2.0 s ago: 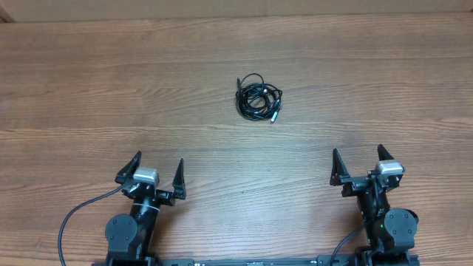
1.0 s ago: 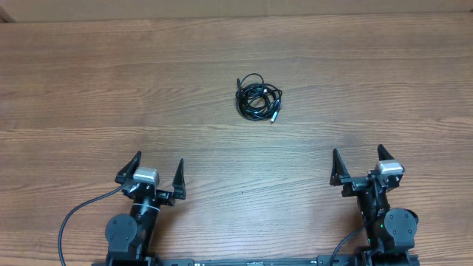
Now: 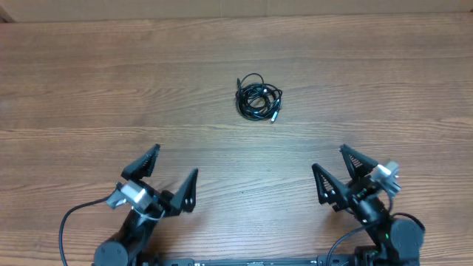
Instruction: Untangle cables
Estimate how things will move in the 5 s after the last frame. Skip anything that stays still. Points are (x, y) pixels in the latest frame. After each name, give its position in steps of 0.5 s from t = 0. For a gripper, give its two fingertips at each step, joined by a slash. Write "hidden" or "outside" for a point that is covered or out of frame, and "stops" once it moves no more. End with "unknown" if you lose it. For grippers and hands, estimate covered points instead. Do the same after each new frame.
black cable with silver plugs: (259, 99) (259, 99) (259, 99) (259, 99) (259, 99) (259, 99) (262, 99) (267, 100) (298, 93) (332, 86) (314, 89)
thin black USB cable: (258, 100) (258, 100) (258, 100) (258, 100) (258, 100) (258, 100) (257, 103) (255, 110) (253, 116) (252, 119) (251, 119)
thin black USB cable: (258, 102) (258, 102) (258, 102) (258, 102) (258, 102) (258, 102) (258, 105) (257, 113) (263, 129) (269, 146) (268, 146)
robot's left gripper: (158, 145)/(194, 166) (144, 125)/(187, 146) (178, 117)/(209, 110) (164, 145)/(197, 129) (174, 142)/(206, 129) (175, 141)/(206, 128) (175, 141)/(206, 128) (180, 140)/(211, 129) (191, 140)/(223, 132) (207, 141)/(235, 134) (272, 134)/(287, 147)
robot's right gripper: (317, 164)/(342, 147) (354, 149)/(395, 137) (292, 109)/(316, 111) (266, 89)/(283, 101) (267, 93)/(282, 104) (273, 93)/(279, 99) (268, 98)/(275, 103) (273, 78)/(273, 78) (320, 32)/(320, 32) (380, 32)/(380, 32) (327, 17)/(327, 17)

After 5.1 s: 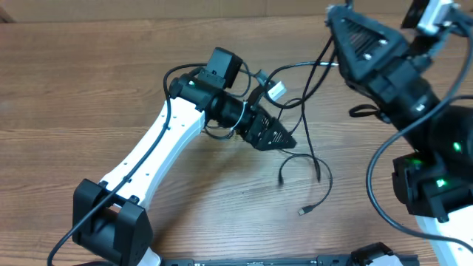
black cable with silver plugs: (310, 90) (319, 95) (328, 93) (328, 94) (321, 88) (294, 65) (267, 42) (218, 51) (142, 53) (106, 56) (123, 40)
robot's left gripper: (279, 130)/(294, 143) (313, 127)/(321, 134) (317, 135)/(321, 139) (322, 138)/(324, 139) (319, 135)/(319, 136) (304, 90)/(304, 90) (251, 49)/(251, 49) outside outside (21, 2)/(22, 2) outside
robot's right gripper: (339, 12)/(339, 12) (361, 11)/(361, 11) (379, 0)/(379, 0) (376, 3)/(376, 3) outside (372, 22)/(367, 47) (352, 87)/(372, 115) (335, 124)/(360, 154) stops

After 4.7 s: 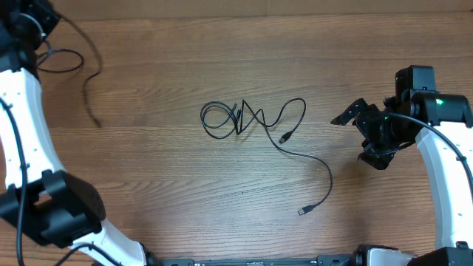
black cable with silver plugs: (72, 61) (157, 27) (121, 54) (85, 81) (69, 89) (68, 86) (68, 86) (67, 80) (80, 62) (86, 65) (87, 68)
robot's left gripper: (50, 2)/(50, 2) outside (51, 10)/(51, 10) (22, 63)/(44, 36) (70, 81)/(94, 57) (73, 103)/(107, 92) (86, 116)/(118, 113) (99, 113)/(99, 113) (71, 33)/(71, 33) (65, 42)/(72, 26) (38, 105)/(57, 80)

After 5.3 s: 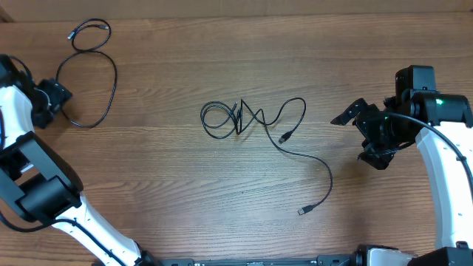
black cable with silver plugs: (88, 69) (97, 60) (118, 44) (131, 44) (139, 45) stops
robot's left gripper: (52, 115)/(68, 96) (83, 110)/(83, 109) (139, 54)/(139, 54) (170, 47)/(180, 30) (112, 57)/(125, 33) (116, 66)/(135, 52) (166, 64)/(166, 64) (159, 77)/(159, 77) (136, 77)/(138, 76) (177, 53)/(178, 38) (200, 95)/(231, 92)

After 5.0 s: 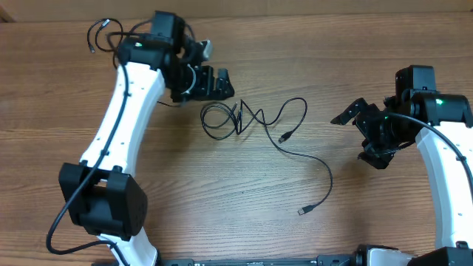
thin black USB cable: (251, 119) (251, 109) (249, 93) (242, 113) (242, 116) (239, 118) (237, 119) (247, 100) (236, 110) (214, 131) (203, 143)
thin black USB cable: (268, 146) (269, 134) (269, 112) (256, 120) (256, 120) (256, 120) (256, 120) (265, 116) (258, 130) (239, 143) (228, 148)
robot's left gripper: (202, 96)/(234, 93) (245, 117)/(245, 117) (252, 60)/(255, 60) (231, 80)/(255, 81) (237, 89)/(258, 85) (247, 96)/(265, 89) (252, 92)/(252, 92) (247, 66)/(247, 66) (236, 83)/(236, 83) (191, 96)/(191, 96) (201, 96)/(201, 96)

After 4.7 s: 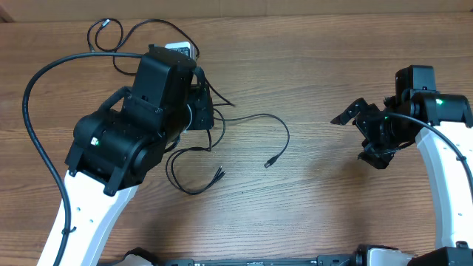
thin black USB cable: (202, 143) (204, 143) (213, 140) (203, 136) (202, 121) (209, 99) (216, 78) (217, 84) (203, 114) (189, 135) (180, 140)
thin black USB cable: (228, 148) (228, 148) (233, 147) (230, 140) (230, 133) (233, 128) (236, 123) (238, 124) (234, 127) (230, 129) (230, 129)
robot's left gripper: (199, 96)/(199, 96) (203, 94)/(204, 94) (205, 95)/(205, 94) (172, 80)/(173, 80) (170, 84)/(171, 84) (184, 42)/(184, 42) (188, 28)/(188, 28) (188, 34)/(188, 34) (191, 77)/(191, 77) (163, 91)/(163, 91) (109, 97)/(109, 97)

